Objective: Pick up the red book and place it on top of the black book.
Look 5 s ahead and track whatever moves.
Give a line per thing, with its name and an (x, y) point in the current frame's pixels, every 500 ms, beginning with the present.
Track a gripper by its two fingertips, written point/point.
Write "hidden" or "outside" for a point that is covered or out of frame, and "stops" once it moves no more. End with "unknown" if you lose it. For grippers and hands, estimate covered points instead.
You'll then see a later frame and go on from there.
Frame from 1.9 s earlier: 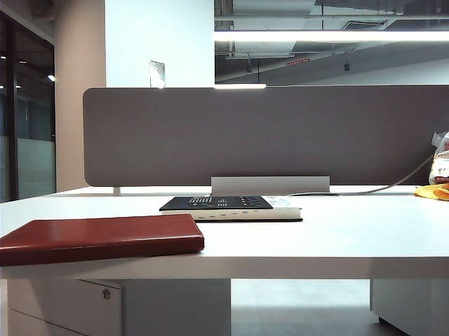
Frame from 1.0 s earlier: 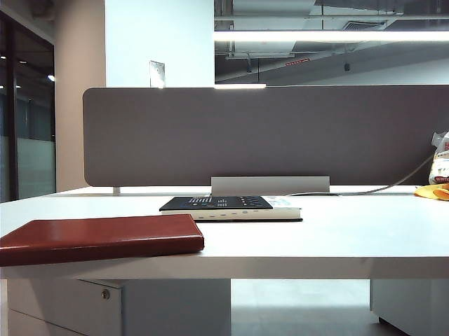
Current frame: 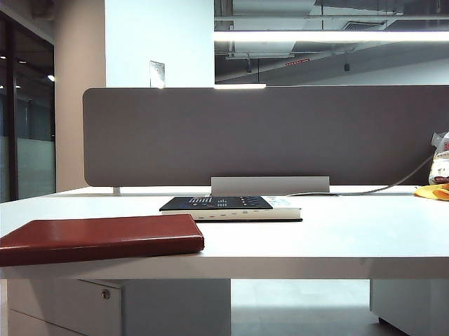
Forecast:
red book: (98, 239) (98, 239) (98, 239) (98, 239) (98, 239) (98, 239) (110, 237) (114, 237) (126, 230) (137, 218) (148, 190)
robot's left gripper: outside outside outside outside outside outside/(8, 244) (18, 270)/(41, 233) (33, 275)/(56, 239) (51, 249)/(56, 239) (63, 232)/(66, 224) (79, 187)/(80, 180)

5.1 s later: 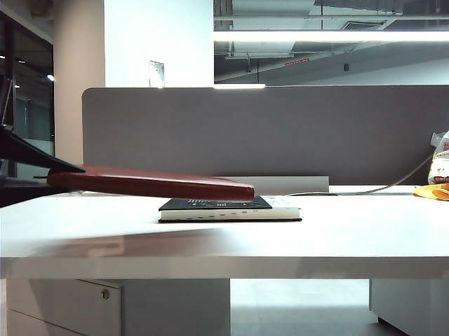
red book: (150, 183) (183, 157) (192, 164) (201, 146) (213, 158) (217, 179) (220, 181) (224, 183) (227, 186) stops
robot's left gripper: (81, 185)/(83, 178) (115, 152)/(117, 145) (130, 157)/(131, 151) (144, 141)/(145, 136) (158, 152)/(159, 146) (168, 173)/(169, 168) (171, 172)/(172, 167) (178, 181)/(179, 177) (179, 184)/(180, 179) (179, 186)/(180, 181) (178, 188)/(180, 183)
robot's right gripper: outside (448, 130)/(448, 130) (448, 131)/(448, 132) (448, 131)/(448, 132) (448, 131)/(448, 132) (448, 131)/(448, 132) (448, 132)/outside (448, 131)/outside outside (440, 171)/(441, 171) (427, 163)/(428, 164)

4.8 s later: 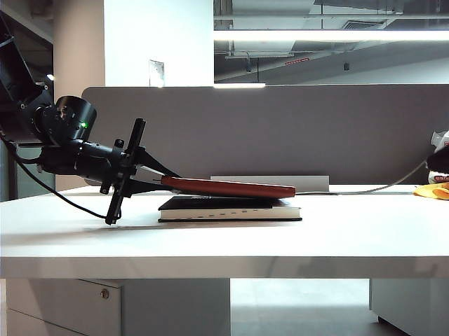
red book: (228, 188) (229, 185) (229, 182) (229, 187) (228, 192) (226, 194) (222, 195) stops
robot's left gripper: (179, 187)/(180, 183) (178, 189)/(179, 184) (181, 177)/(182, 172) (180, 187)/(181, 182) (179, 193)/(181, 188) (176, 198)/(181, 187) (173, 196)/(180, 183) (163, 207)/(181, 181) (129, 210)/(155, 191) (101, 167)/(119, 159) (103, 118)/(107, 116)
robot's right gripper: (434, 164)/(434, 165) (425, 163)/(425, 163) (402, 70)/(403, 71) (351, 44)/(352, 44) (317, 77)/(317, 77) (298, 55)/(299, 55) (306, 63)/(307, 63) (317, 63)/(318, 63) (317, 75)/(317, 75) (315, 94)/(316, 94) (316, 104)/(317, 104)

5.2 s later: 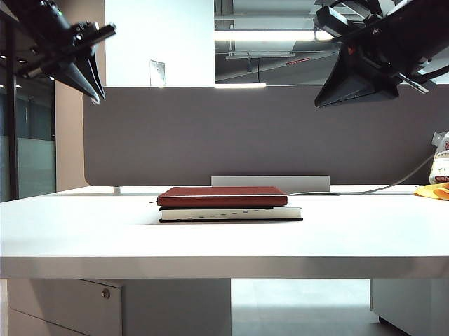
robot's left gripper: (98, 101)/(103, 99) (77, 58)/(81, 56) (77, 60)/(82, 58) outside outside outside (13, 3)/outside (7, 10)/(11, 7) outside outside outside
robot's right gripper: (316, 103)/(316, 104) (314, 103)/(314, 103) (313, 102)/(313, 103) (316, 84)/(316, 84) (346, 51)/(347, 51) (411, 3)/(412, 3) outside outside outside outside outside

